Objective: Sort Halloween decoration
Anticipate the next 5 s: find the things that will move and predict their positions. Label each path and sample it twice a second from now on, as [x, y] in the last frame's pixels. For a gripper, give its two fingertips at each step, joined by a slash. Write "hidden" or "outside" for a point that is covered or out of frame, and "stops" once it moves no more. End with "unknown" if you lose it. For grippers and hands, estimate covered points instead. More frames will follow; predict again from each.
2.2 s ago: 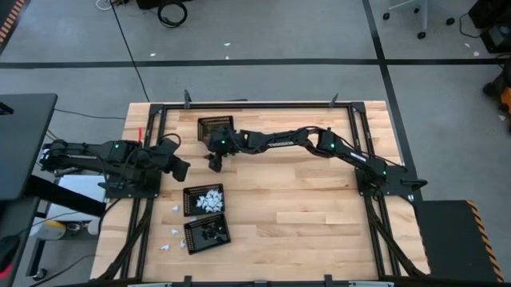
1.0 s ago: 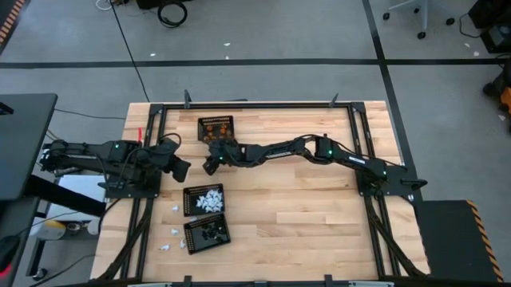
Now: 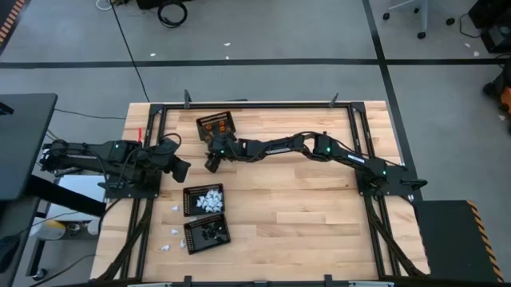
small white ghost: hidden hidden [211, 147] [209, 150] [198, 155] [198, 155] hidden hidden [198, 155] stops
robot's left gripper: [190, 165]/[190, 165] [190, 165]/[190, 166] [190, 166]/[190, 166] [190, 166]/[190, 166] [188, 167]/[189, 168] [191, 166]/[192, 166] [185, 155]/[185, 156] [184, 158]/[185, 158] [184, 159]/[184, 159] [184, 159]/[184, 159] [183, 163]/[183, 163]
robot's right gripper: [206, 152]/[211, 145] [210, 155]/[214, 149] [211, 150]/[215, 144] [209, 153]/[213, 147] [205, 159]/[208, 152] [194, 159]/[196, 151] [189, 151]/[191, 142] [192, 161]/[194, 153] [199, 158]/[201, 150] [199, 160]/[200, 154] [202, 160]/[202, 158]

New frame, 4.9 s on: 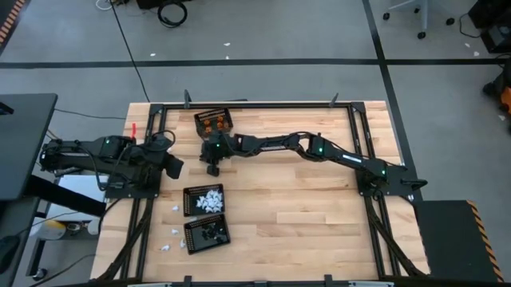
robot's left gripper: [183, 163]/[183, 163] [179, 164]/[182, 165] [171, 155]/[180, 158] [175, 150]/[181, 155] [167, 147]/[171, 154] [168, 146]/[171, 153] [169, 145]/[172, 152] [168, 150]/[170, 157] [171, 152]/[172, 156] [173, 156]/[173, 156] [180, 152]/[181, 152]
robot's right gripper: [200, 160]/[200, 157] [221, 147]/[222, 145] [233, 134]/[233, 131] [229, 147]/[229, 144] [227, 150]/[227, 148] stops

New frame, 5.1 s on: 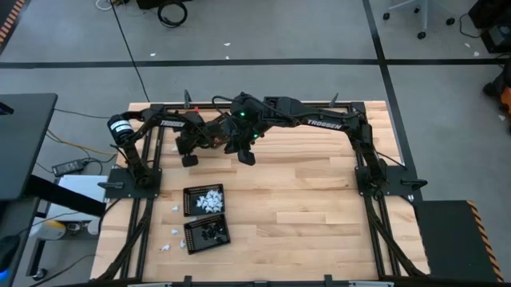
robot's left gripper: [180, 151]/[180, 152] [177, 147]/[179, 152] [175, 146]/[177, 151] [174, 149]/[177, 153] [176, 150]/[177, 153] [178, 152]/[179, 154] [186, 149]/[187, 151] [193, 158]/[194, 160] [201, 168]/[202, 170] [207, 194]/[208, 196] [205, 197]/[206, 200]
robot's right gripper: [226, 154]/[225, 151] [225, 154]/[225, 152] [225, 155]/[225, 152] [223, 154]/[223, 151] [223, 154]/[223, 151] [223, 153]/[222, 151] [223, 152]/[223, 150] [228, 147]/[228, 145] [237, 128]/[237, 125] [244, 120]/[244, 118] [245, 116]/[245, 113]

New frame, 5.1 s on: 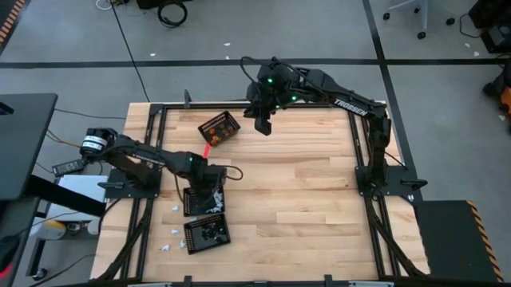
robot's left gripper: [206, 193]/[207, 198] [204, 193]/[206, 202] [179, 198]/[180, 208] [174, 202]/[176, 212] [174, 202]/[177, 211] [173, 203]/[175, 209] [177, 206]/[179, 209] [178, 208]/[179, 211] [180, 207]/[181, 207] [177, 206]/[178, 206] [179, 210]/[179, 210]
robot's right gripper: [244, 117]/[245, 114] [244, 118]/[245, 115] [241, 122]/[242, 119] [240, 129]/[241, 126] [239, 132]/[240, 129] [239, 132]/[240, 129] [237, 130]/[238, 127] [237, 128]/[238, 125] [237, 128]/[238, 126] [236, 128]/[237, 125] [233, 127]/[234, 124]

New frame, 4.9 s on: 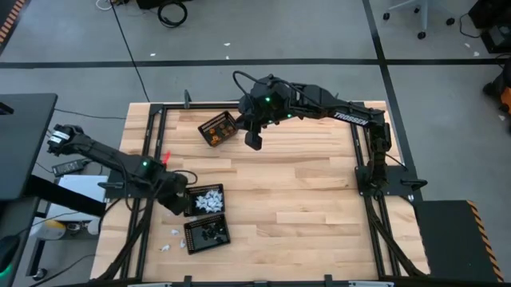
robot's left gripper: [175, 211]/[176, 212] [196, 193]/[196, 193] [204, 190]/[207, 192] [184, 221]/[183, 226] [165, 246]/[165, 252] [171, 245]/[172, 251] [180, 239]/[182, 251] [182, 238]/[184, 249] [182, 238]/[184, 248] [183, 238]/[185, 244] [180, 230]/[182, 236]

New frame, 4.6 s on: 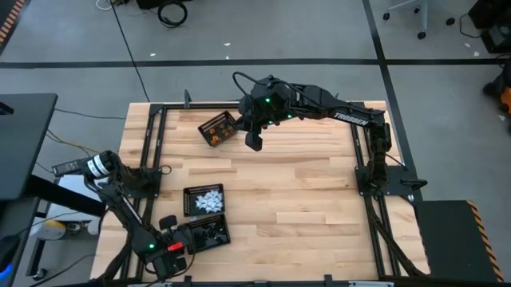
black basket of black decorations: [207, 234] [207, 234] [207, 234] [207, 234] [207, 234] [208, 233] [208, 233] [213, 231] [216, 230] stops
robot's left gripper: [183, 237]/[185, 243] [178, 227]/[181, 233] [179, 227]/[181, 232] [181, 223]/[184, 233] [187, 224]/[189, 232] [188, 229]/[188, 231] [184, 227]/[184, 228] [185, 226]/[189, 233] [190, 219]/[196, 227] [189, 217]/[193, 227] [192, 213]/[197, 222]

